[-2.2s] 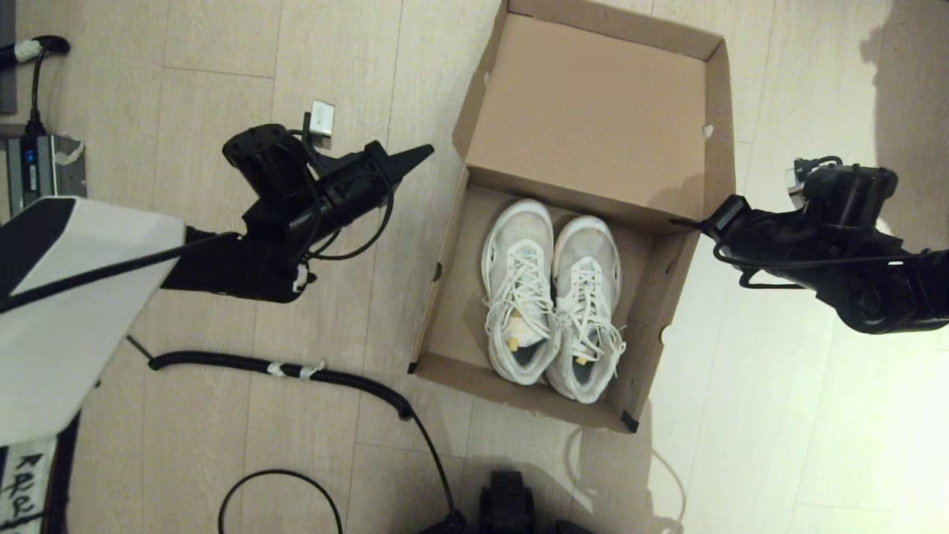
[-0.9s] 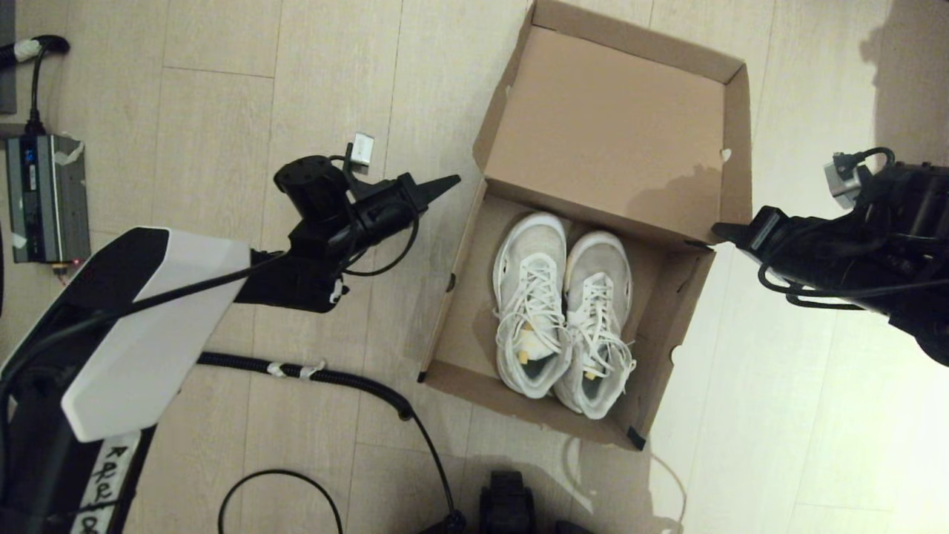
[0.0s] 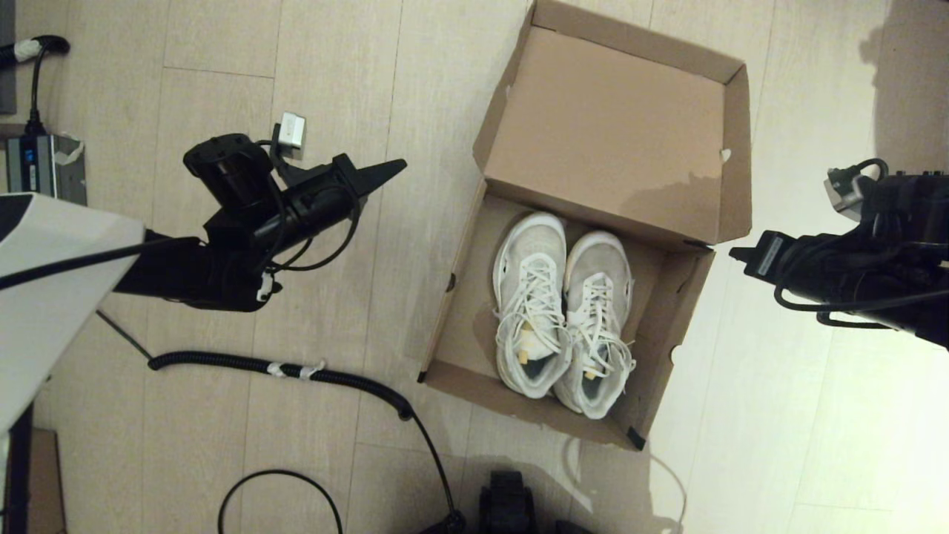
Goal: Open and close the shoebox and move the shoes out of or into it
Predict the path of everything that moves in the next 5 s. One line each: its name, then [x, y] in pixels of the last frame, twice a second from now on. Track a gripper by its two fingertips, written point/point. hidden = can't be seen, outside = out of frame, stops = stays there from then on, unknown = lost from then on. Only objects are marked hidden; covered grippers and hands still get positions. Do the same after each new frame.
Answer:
white sneaker: [531, 306] [531, 306] [543, 310] [552, 313] stops
white sneaker: [596, 323] [596, 323] [609, 317] [618, 313] stops
robot's left gripper: [402, 175]/[402, 174] [393, 177]/[394, 177] [385, 179]/[386, 178] [383, 178]/[383, 178] [395, 165]/[395, 164] [420, 145]/[421, 144] [424, 156]/[425, 156] [424, 159]/[425, 159] [432, 156]/[433, 156] [439, 155]/[441, 154] [443, 155]/[444, 155]
robot's right gripper: [731, 253]/[733, 254] [712, 239]/[714, 239] [703, 202]/[705, 202] [710, 202]/[712, 203] [741, 198]/[743, 199] [774, 196]/[776, 197] [759, 175]/[761, 175] [718, 156]/[719, 157] [718, 145]/[719, 146] [703, 145]/[703, 147] [690, 146]/[689, 148]

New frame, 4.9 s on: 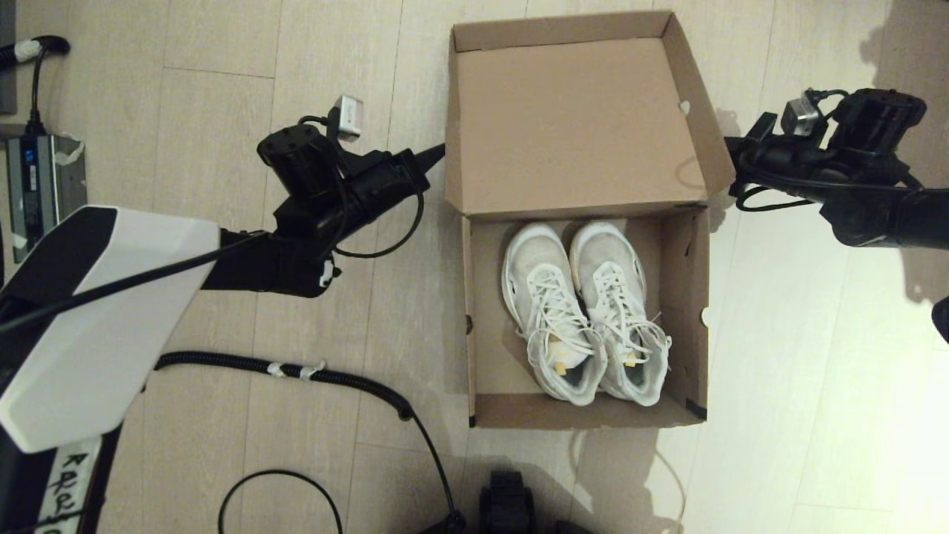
brown cardboard shoebox: [583, 220] [583, 219] [582, 215] [582, 208] [581, 193] [581, 176] [584, 164] [591, 158] [599, 154] [615, 152] [624, 157]
white sneaker: [552, 313] [552, 313] [552, 313] [552, 313] [551, 313] [549, 313] [547, 313] [547, 312] [547, 310] [546, 296] [547, 290]
white sneaker: [618, 313] [618, 313] [618, 313] [617, 312] [616, 311] [614, 309] [612, 307] [613, 307] [614, 307] [613, 296] [614, 290]
robot's left gripper: [442, 155]/[443, 155] [445, 156]/[446, 156] [445, 155]/[446, 155] [444, 152]/[445, 152] [438, 140]/[439, 140] [422, 126]/[423, 126] [434, 120]/[435, 119] [442, 70]/[443, 69] outside outside outside
robot's right gripper: [693, 142]/[692, 144] [680, 155]/[680, 157] [679, 139]/[678, 141] [663, 146]/[662, 148] [666, 137]/[665, 139] [668, 132]/[667, 135] [681, 106]/[679, 109] [701, 72]/[699, 75] [734, 23]/[731, 27] outside outside

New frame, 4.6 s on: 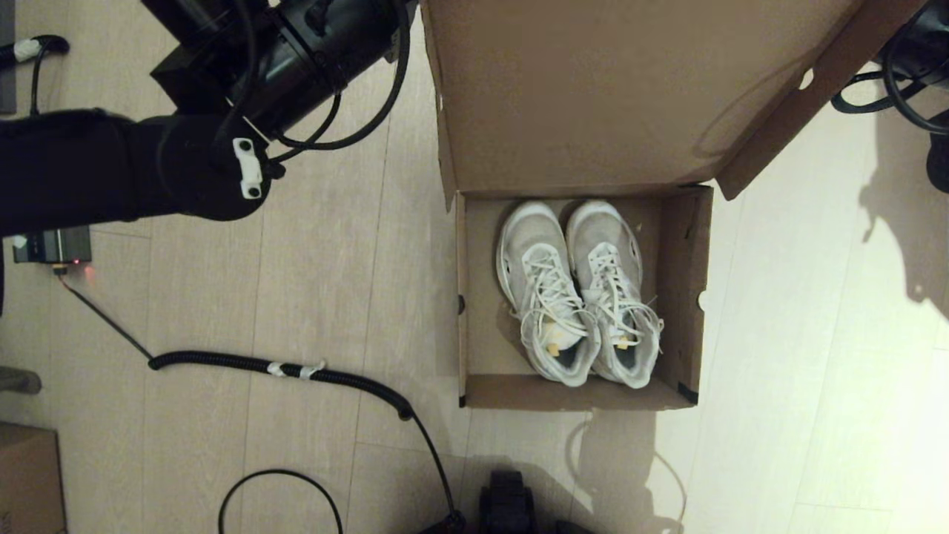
brown cardboard shoebox: [618, 151] [625, 158] [638, 197] [647, 235] [648, 277] [591, 290] stops
robot's left gripper: outside outside [490, 34]/[492, 32] [467, 87]/[468, 85] [431, 122]/[432, 120] [438, 162]/[439, 161] [440, 246]/[442, 246] [418, 257]/[420, 257] [388, 278]/[390, 279] [241, 280]/[244, 280] [139, 432]/[142, 433]
robot's right gripper: outside outside [803, 67]/[800, 71] [815, 115]/[812, 119] [843, 180]/[839, 185] [887, 278]/[883, 282] [836, 351]/[833, 353] [760, 440]/[757, 439] [675, 426]/[677, 424] [802, 329]/[805, 328] outside

